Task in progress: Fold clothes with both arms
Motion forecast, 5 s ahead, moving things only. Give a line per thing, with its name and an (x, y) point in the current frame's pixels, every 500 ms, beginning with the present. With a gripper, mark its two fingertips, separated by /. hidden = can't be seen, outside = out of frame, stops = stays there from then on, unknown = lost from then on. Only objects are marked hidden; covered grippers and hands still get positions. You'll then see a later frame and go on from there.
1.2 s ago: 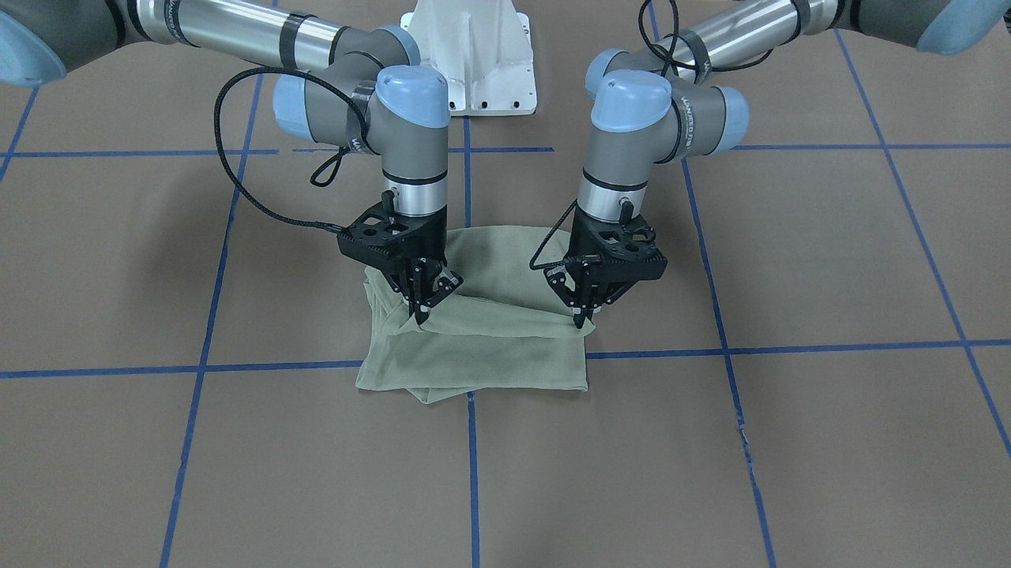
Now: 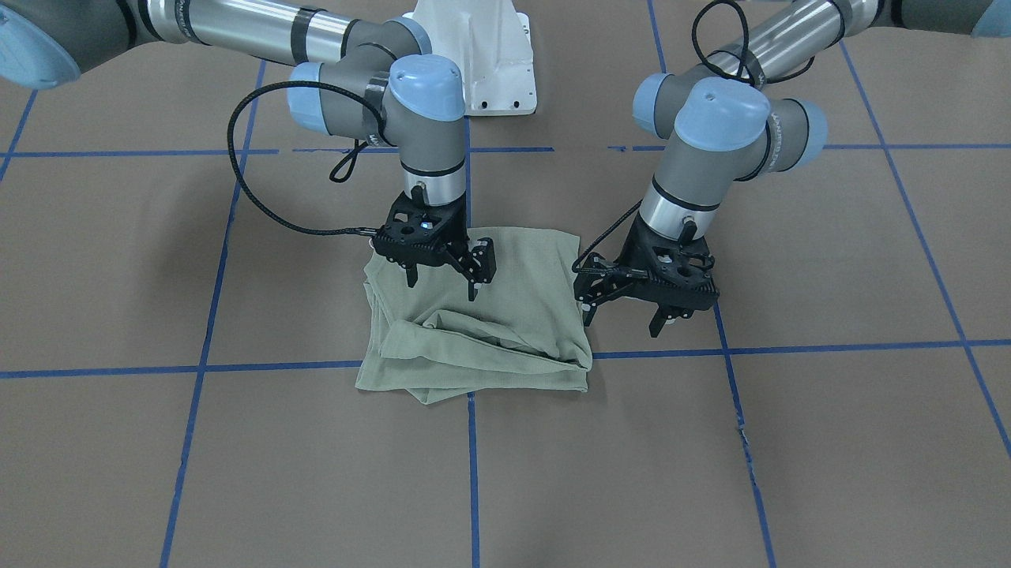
pale green garment: (477, 314) (477, 314) (477, 314) (477, 314) (477, 314) (477, 314) (474, 316) (466, 320) (458, 324) stops
robot's left gripper: (650, 333)/(589, 323) (651, 333)/(590, 322) (651, 333)/(590, 322) (650, 332)/(589, 322) (650, 331)/(588, 321) (649, 331)/(588, 320) (648, 330)/(587, 320) (644, 327)/(583, 316) (645, 314)/(585, 302) (728, 279)/(661, 262) (935, 258)/(857, 237)
robot's right gripper: (471, 298)/(416, 285) (464, 296)/(409, 287) (439, 345)/(383, 332) (362, 426)/(299, 408) (417, 408)/(353, 393) (434, 368)/(374, 356) (412, 352)/(354, 344) (360, 375)/(298, 375) (319, 391)/(247, 397) (191, 356)/(110, 374) outside

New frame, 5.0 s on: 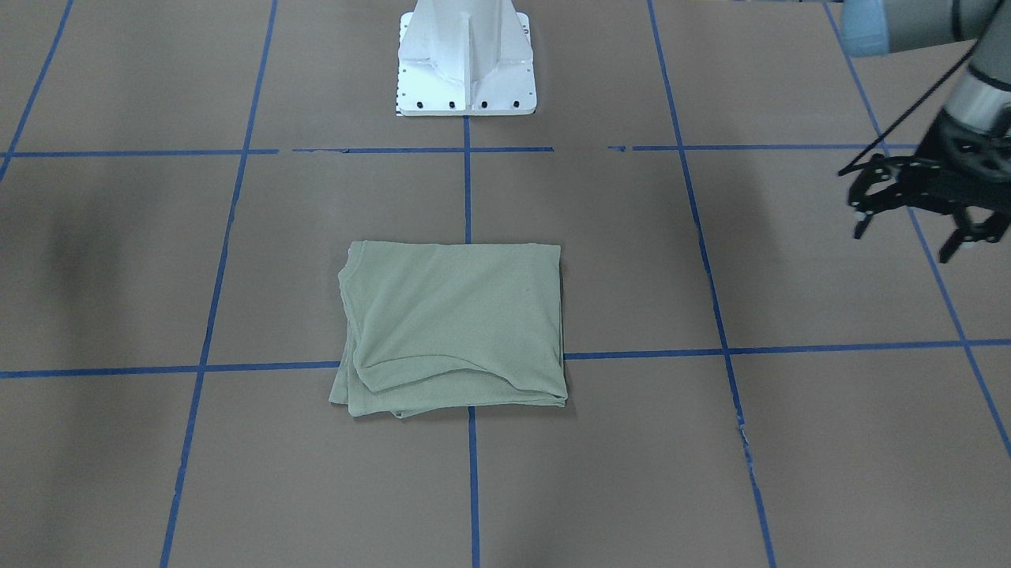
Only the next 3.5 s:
robot's left gripper: (933, 259)/(856, 237) outside/(1002, 201) outside outside/(1008, 153) outside/(1009, 152) outside/(1009, 144) stops

